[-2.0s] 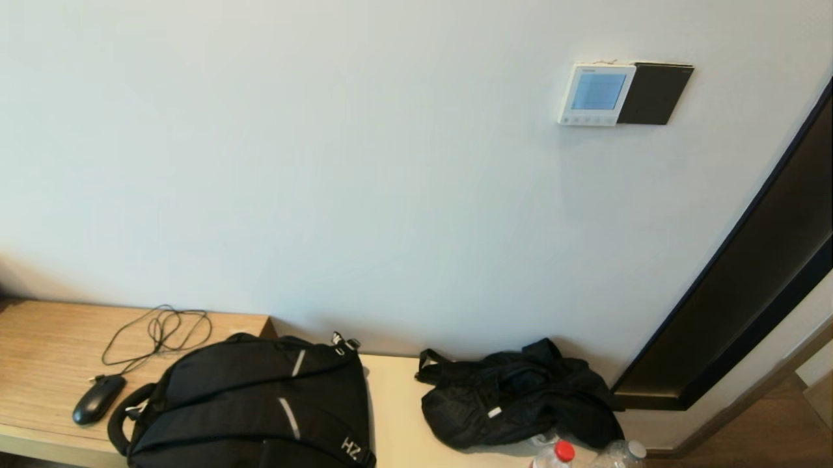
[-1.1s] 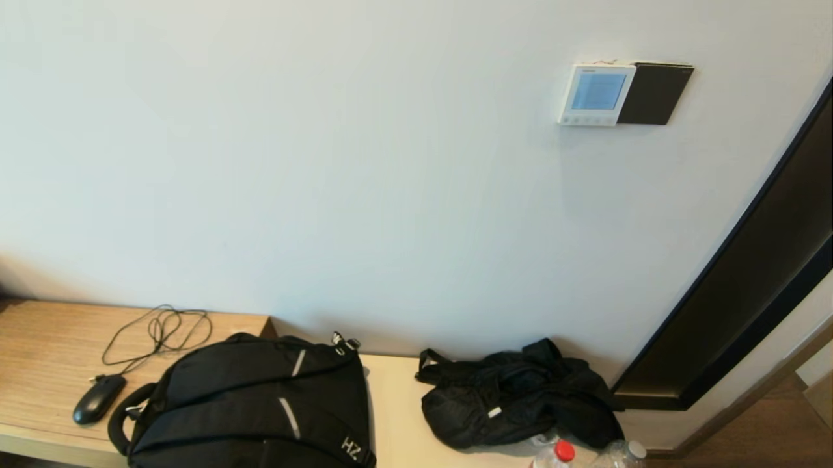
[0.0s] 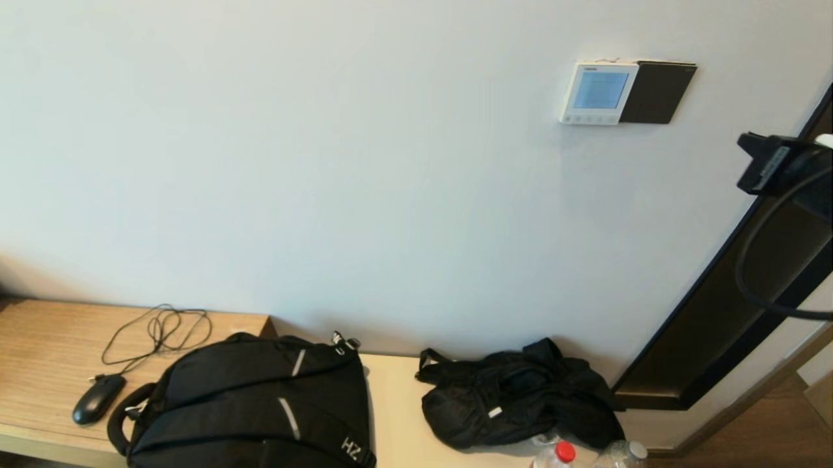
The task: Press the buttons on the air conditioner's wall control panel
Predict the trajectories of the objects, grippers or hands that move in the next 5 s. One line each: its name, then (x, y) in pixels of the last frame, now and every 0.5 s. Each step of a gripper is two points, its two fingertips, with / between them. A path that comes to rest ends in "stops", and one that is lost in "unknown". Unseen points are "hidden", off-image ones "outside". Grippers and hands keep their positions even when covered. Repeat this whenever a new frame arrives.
robot's right gripper: (742, 133)/(745, 133) (651, 108)/(654, 108) (618, 120)/(620, 120) (615, 121)/(617, 121) (616, 118)/(619, 118) (617, 122)/(619, 122) (614, 112)/(616, 112) (607, 116)/(609, 116) stops

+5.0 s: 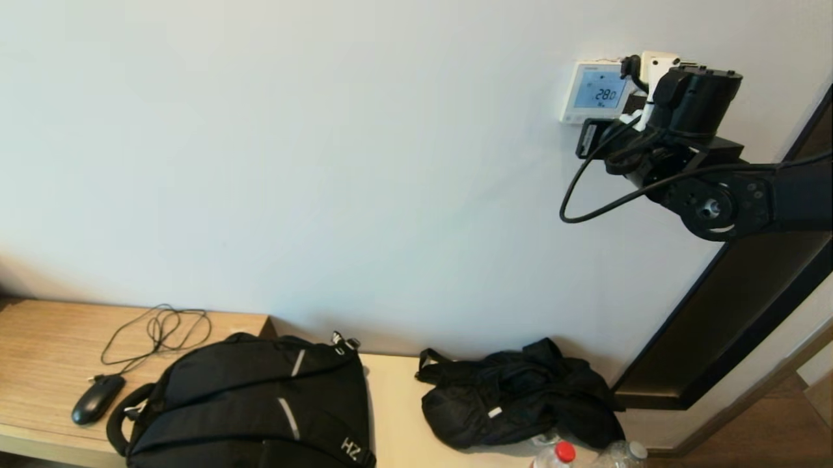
robot's right gripper: (602, 118)/(604, 118) (604, 117)/(606, 117) (602, 117)/(604, 117) (599, 118)/(602, 118) (605, 123)/(607, 123) (629, 128)/(631, 128) (674, 171)/(677, 170) (713, 198)/(716, 197) (768, 291)/(771, 290) (801, 405)/(804, 404) (798, 456)/(801, 456)

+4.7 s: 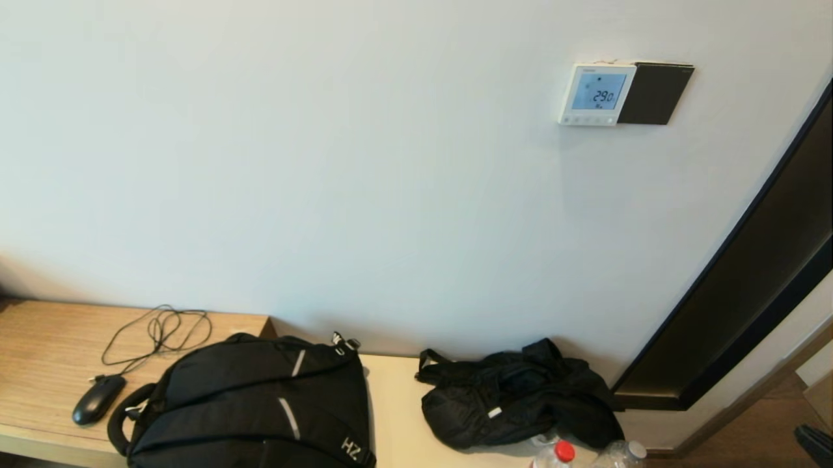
robot's right gripper: (803, 423)/(806, 422) outside outside outside outside outside outside outside outside outside outside

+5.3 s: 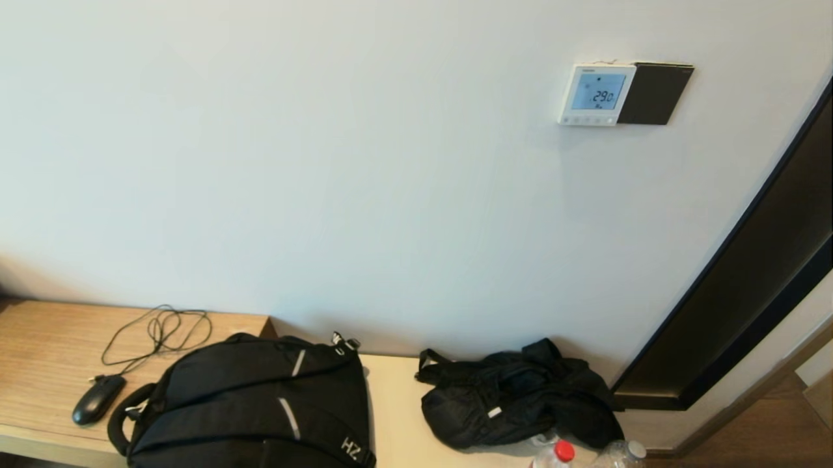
robot's right gripper: outside (815, 111)/(818, 111) (667, 90)/(670, 90) (624, 106)/(626, 107) (613, 116)/(616, 116) (608, 119)/(611, 119) (614, 114)/(616, 114) (623, 113)/(625, 113) stops

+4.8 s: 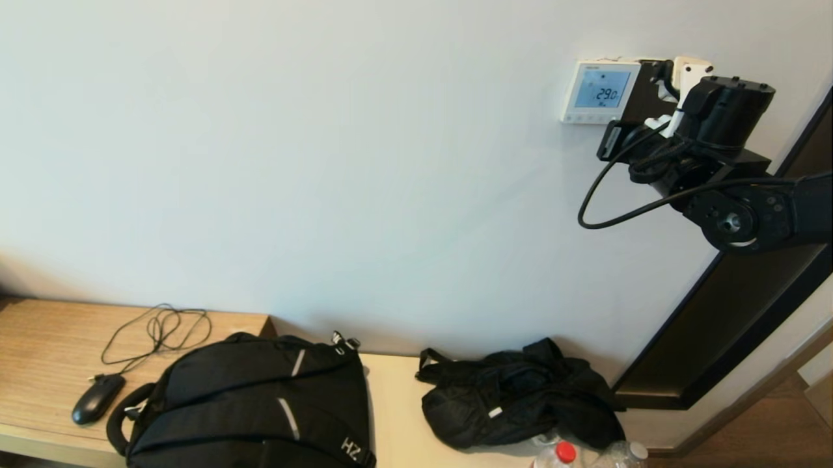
robot's right gripper: (624, 119)/(626, 119) (621, 120)/(624, 120) (619, 122)/(621, 122) (618, 117)/(620, 118) (612, 119)/(614, 119) (628, 104)/(630, 105) (683, 103)/(686, 103) (775, 236)/(778, 236) (797, 379)/(800, 379) (809, 447)/(812, 447) outside

